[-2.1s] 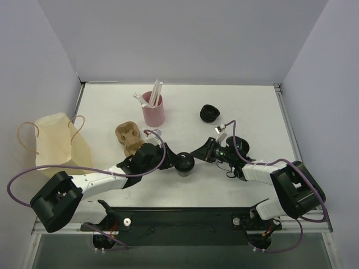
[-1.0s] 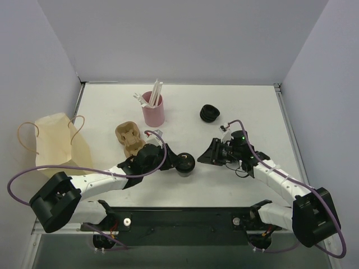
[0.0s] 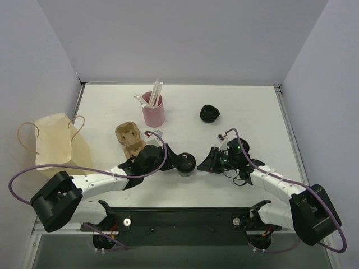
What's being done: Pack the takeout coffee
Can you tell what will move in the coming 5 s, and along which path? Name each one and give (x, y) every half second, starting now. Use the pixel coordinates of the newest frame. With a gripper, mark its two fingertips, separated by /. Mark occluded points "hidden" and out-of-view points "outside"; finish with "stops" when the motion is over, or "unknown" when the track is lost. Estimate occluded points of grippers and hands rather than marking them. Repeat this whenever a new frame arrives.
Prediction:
black lidded coffee cup: (186, 165) (187, 164) (184, 166) (184, 166) (185, 166) (185, 166) (182, 165) (184, 160) (211, 140) (225, 129) (229, 127)
robot's left gripper: (176, 162)/(181, 161) (177, 161)/(183, 160) (165, 159)/(179, 158) (152, 152)/(168, 153) (141, 157)/(157, 165) (140, 156)/(156, 166) (138, 155)/(154, 165) (136, 154)/(152, 164) (136, 154)/(152, 164) (136, 155)/(153, 164) (133, 153)/(151, 162)
robot's right gripper: (198, 168)/(199, 169) (205, 174)/(207, 175) (201, 162)/(210, 162) (192, 162)/(206, 158) (181, 164)/(196, 156) (176, 167)/(191, 158) (175, 167)/(187, 160) (178, 160)/(191, 155) (209, 134)/(223, 133) (221, 122)/(235, 123) (222, 122)/(240, 123)

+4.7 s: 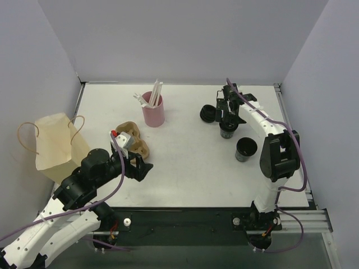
tan paper bag: (64, 151) (64, 151) (64, 151) (64, 151) (63, 152) (63, 153) (63, 151) (61, 131) (88, 121) (125, 129) (160, 138)
robot's left gripper: (136, 155)/(153, 164) (130, 152)/(148, 160) (104, 129)/(129, 130) (60, 125)/(83, 117) (61, 141)/(80, 135) (64, 141)/(76, 137) (68, 137)/(68, 137) (56, 118)/(56, 118) (97, 111)/(97, 111) (121, 122)/(121, 122) (170, 133)/(170, 133)
robot's right gripper: (221, 121)/(237, 122) (223, 121)/(241, 123) (225, 116)/(244, 118) (213, 134)/(232, 133) (214, 138)/(233, 135) (214, 140)/(233, 138) (214, 140)/(233, 138) (215, 141)/(234, 138) (218, 139)/(238, 136) (224, 138)/(243, 136) (228, 143)/(248, 141)

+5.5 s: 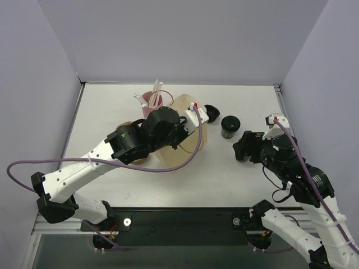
tan paper bag: (178, 133) (183, 138) (187, 143) (190, 146) stops
brown cardboard cup carrier: (132, 142) (132, 142) (132, 142) (132, 142) (132, 142) (132, 142) (132, 142) (132, 142) (132, 142) (131, 141) (125, 134)
robot's left gripper: (185, 130)/(185, 130) (194, 139)/(194, 139) (193, 130)/(203, 148) (148, 111)/(169, 123) (107, 131)/(122, 126) (120, 138)/(132, 130) (124, 142)/(134, 135) (125, 143)/(135, 137) (126, 144)/(135, 139) (125, 141)/(132, 137) (118, 134)/(126, 131)
robot's right gripper: (235, 145)/(255, 144) (235, 146)/(255, 146) (235, 147)/(255, 146) (232, 151)/(252, 150) (231, 155)/(250, 153) (232, 157)/(251, 155) (233, 159)/(252, 156) stops

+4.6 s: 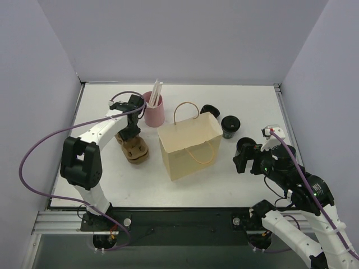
brown cardboard cup carrier: (131, 141) (124, 132) (149, 125) (174, 117) (190, 123) (196, 127) (198, 130) (197, 130) (196, 130) stops
robot's left gripper: (124, 140)/(131, 137) (117, 132)/(125, 129) (123, 112)/(132, 111) (169, 115)/(177, 122) (184, 120)/(190, 129) (193, 123)/(198, 131) (194, 124)/(199, 132) (192, 124)/(197, 133) (191, 124)/(196, 132) (191, 122)/(196, 130) (191, 120)/(196, 128)
robot's right gripper: (235, 158)/(254, 156) (234, 158)/(254, 156) (234, 159)/(253, 156) (236, 159)/(255, 156) (233, 161)/(251, 158) (221, 153)/(233, 154) (210, 148)/(218, 151) (209, 149)/(212, 150) (208, 151)/(208, 151) (209, 152)/(209, 152) (210, 153)/(210, 153)

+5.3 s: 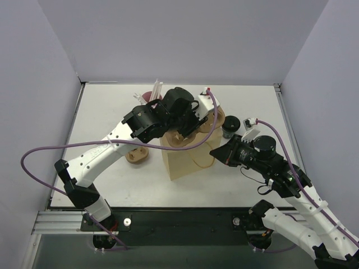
tan paper bag: (190, 145) (189, 145) (188, 145) (187, 145) (186, 146) (185, 147) (184, 148) (184, 149) (184, 147) (182, 147) (181, 147)
brown cardboard cup carrier: (195, 127) (191, 135) (189, 136) (187, 136) (186, 137) (184, 140) (183, 143) (183, 145) (183, 146) (182, 146) (180, 145)
robot's left gripper: (190, 119)/(196, 128) (187, 131)/(192, 139) (184, 131)/(190, 138) (181, 132)/(186, 140) (181, 135)/(187, 142) (179, 139)/(185, 146) (178, 145)/(184, 151) (178, 147)/(184, 153) (176, 143)/(186, 155) (176, 133)/(189, 145) (171, 119)/(188, 130)
robot's right gripper: (210, 153)/(211, 153) (211, 152)/(211, 152) (212, 153)/(212, 153) (213, 153)/(213, 153) (213, 152)/(213, 152) (213, 152)/(213, 152) (213, 152)/(213, 152) (213, 153)/(213, 153) (213, 152)/(214, 153) (215, 151)/(217, 151) (217, 144)/(220, 144)

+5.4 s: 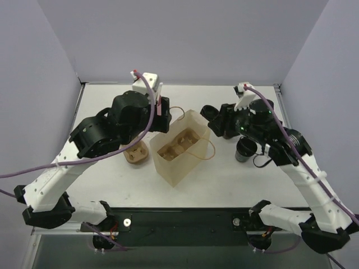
tan paper bag: (181, 147) (182, 148) (183, 155) (184, 159) (185, 156) (187, 150) (188, 149) (185, 154) (185, 153) (183, 153) (181, 152)
brown cardboard cup carrier: (179, 144) (181, 145) (182, 154) (183, 162) (184, 159) (184, 154) hidden hidden hidden hidden hidden
robot's left gripper: (148, 111)/(170, 116) (127, 141)/(146, 141) (130, 146)/(148, 144) (141, 142)/(158, 142) (145, 144)/(162, 143) (150, 152)/(158, 152) (158, 147)/(158, 147) (154, 148)/(158, 148) (148, 143)/(156, 143) (152, 136)/(152, 136) (153, 144)/(153, 144)
robot's right gripper: (209, 123)/(217, 122) (203, 118)/(205, 118) (210, 136)/(210, 136) (208, 136)/(208, 136) (214, 136)/(214, 136) (214, 136)/(214, 136) (217, 137)/(217, 137) (215, 140)/(215, 140) (212, 135)/(218, 136) (226, 114)/(237, 118) (231, 110)/(247, 114)

